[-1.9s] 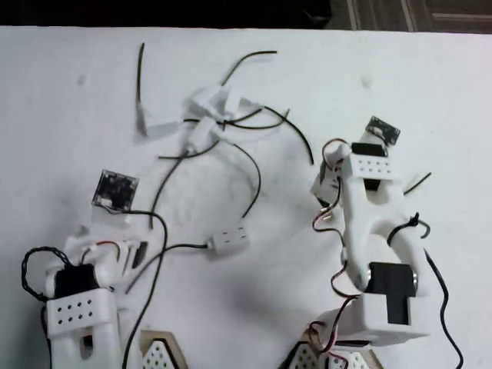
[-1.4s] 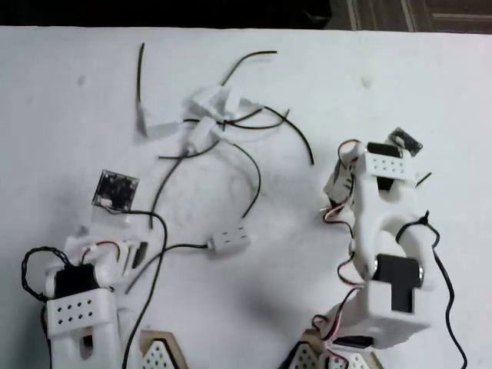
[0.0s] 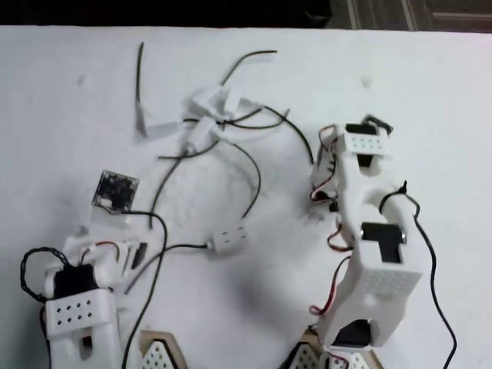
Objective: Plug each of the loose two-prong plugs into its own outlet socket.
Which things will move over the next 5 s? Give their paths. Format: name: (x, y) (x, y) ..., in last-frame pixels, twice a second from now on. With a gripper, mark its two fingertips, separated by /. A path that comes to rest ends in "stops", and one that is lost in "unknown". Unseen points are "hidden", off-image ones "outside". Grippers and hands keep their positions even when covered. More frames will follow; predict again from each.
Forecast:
white plug with black cord: (346, 201) (300, 184) (248, 197) (244, 200) (231, 198) (234, 196) (243, 196) (250, 197) (261, 196) (266, 195) (268, 195)
right gripper: (331, 204)/(341, 214) (301, 204)/(315, 203) (260, 224)/(273, 217) (255, 229)/(268, 221) (235, 232)/(248, 224) (241, 229)/(254, 221) (251, 228)/(264, 219) (263, 227)/(276, 218) (277, 219)/(295, 211) (283, 218)/(299, 211) (285, 219)/(299, 211)

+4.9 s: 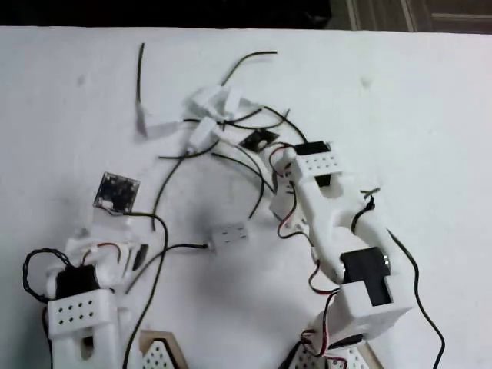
white plug with black cord: (269, 195) (266, 191) (262, 188) (235, 183) (208, 178) (181, 174) (181, 172) (182, 171) (199, 191) (215, 200) (227, 197)
left gripper: (84, 234)/(145, 247) (84, 234)/(145, 247) (84, 234)/(145, 247) (95, 216)/(153, 225) (106, 198)/(162, 203) (118, 180)/(171, 181) (119, 180)/(172, 183) (120, 181)/(173, 186) (133, 185)/(186, 197) (119, 194)/(171, 202) (83, 205)/(135, 201)
right gripper: (285, 220)/(300, 212) (282, 214)/(297, 206) (279, 208)/(294, 200) (253, 209)/(269, 201) (227, 211)/(243, 202) (201, 213)/(218, 204) (199, 208)/(216, 200) (198, 204)/(214, 195) (194, 212)/(208, 203) (202, 219)/(216, 210) (220, 223)/(235, 214)

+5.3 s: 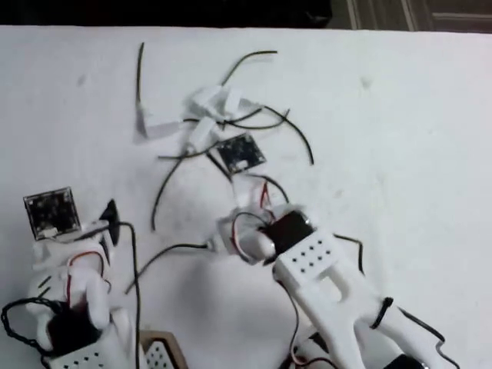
white plug with black cord: (234, 196) (245, 197) (252, 195) (252, 202) (244, 209) (243, 204) (242, 198) (241, 193) stops
left gripper: (61, 211)/(113, 200) (66, 219)/(118, 209) (71, 222)/(121, 215) stops
right gripper: (230, 225)/(246, 217) (241, 225)/(257, 217) (247, 223)/(264, 215) (246, 226)/(263, 218) (234, 237)/(258, 226) (243, 228)/(269, 216) (251, 218)/(280, 207) (259, 209)/(291, 197) (220, 215)/(253, 200) (209, 214)/(244, 200) (213, 213)/(248, 201)

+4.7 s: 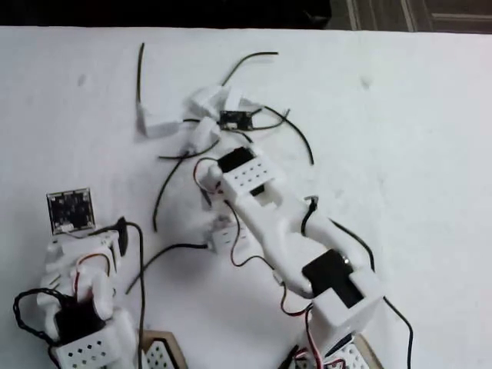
white plug with black cord: (241, 193) (240, 193) (229, 184) (214, 172) (208, 176) (203, 183) (201, 185) (200, 185) (203, 193) (212, 213) (220, 232)
left gripper: (71, 223)/(123, 218) (71, 223)/(123, 218) (74, 223)/(125, 218) (78, 216)/(129, 211) (76, 197)/(128, 188) (96, 178)/(148, 175) (116, 182)/(168, 186) (135, 191)/(187, 203) (144, 196)/(196, 211) (138, 195)/(189, 207) (132, 193)/(183, 202)
right gripper: (213, 212)/(248, 200) (214, 214)/(243, 204) (214, 211)/(234, 205) (214, 205)/(231, 199) (218, 209)/(235, 201) (216, 219)/(234, 208) (215, 220)/(232, 209) (214, 218)/(231, 207) (213, 217)/(229, 207) (212, 217)/(228, 209) (211, 218)/(227, 211)

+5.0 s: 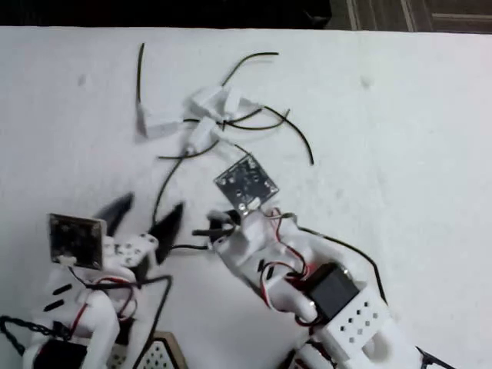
white plug with black cord: (220, 232) (232, 216) (233, 210) (231, 211) (231, 213) (230, 218) (222, 231) (211, 240) (200, 248) stops
white outlet socket with black cord: (213, 245) (213, 245) (213, 245) (213, 245) (213, 246) (214, 251) (209, 258) (203, 265) (199, 268) stops
left gripper: (132, 193)/(183, 202) (72, 212)/(124, 205) (70, 234)/(120, 227) (74, 237)/(124, 232) (74, 237)/(124, 232) (74, 237)/(124, 232) (74, 237)/(124, 232) (74, 237)/(124, 232) (74, 237)/(124, 232) (74, 236)/(124, 232) (89, 234)/(140, 234)
right gripper: (211, 218)/(227, 211) (231, 227)/(246, 219) (236, 232)/(251, 224) (233, 232)/(249, 224) (233, 235)/(249, 226) (232, 242)/(247, 233) (228, 252)/(243, 241) (221, 257)/(235, 245) (216, 261)/(231, 246) (208, 263)/(231, 239) (228, 243)/(256, 222)

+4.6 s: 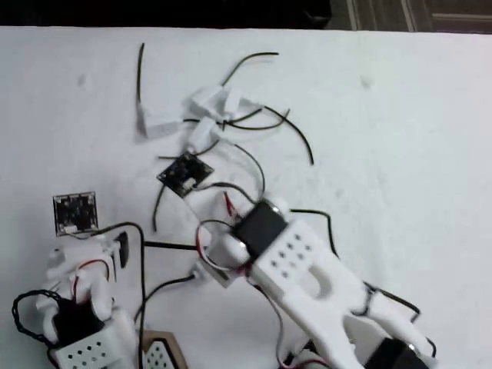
white plug with black cord: (198, 250) (198, 250) (198, 253) (209, 260) (223, 270) (233, 274) (235, 242) (224, 177) (217, 138) stops
white outlet socket with black cord: (198, 269) (198, 269) (198, 269) (198, 270) (198, 271) (199, 258) (195, 219) (182, 165) (173, 133) stops
left gripper: (75, 236)/(125, 231) (93, 233)/(144, 235) (115, 233)/(162, 245) (150, 242)/(189, 266) (183, 252)/(213, 282) (199, 244)/(216, 268) (197, 209)/(211, 223) (178, 154)/(196, 164) (161, 124)/(186, 136) (152, 145)/(179, 157) (155, 173)/(171, 177)
right gripper: (206, 264)/(231, 237) (233, 237)/(262, 219) (252, 212)/(285, 201) (266, 196)/(300, 191) (274, 190)/(309, 188) (278, 189)/(312, 187) (284, 187)/(318, 187) (285, 187)/(320, 187) (285, 188)/(320, 187) (286, 191)/(321, 190) (288, 194)/(321, 196)

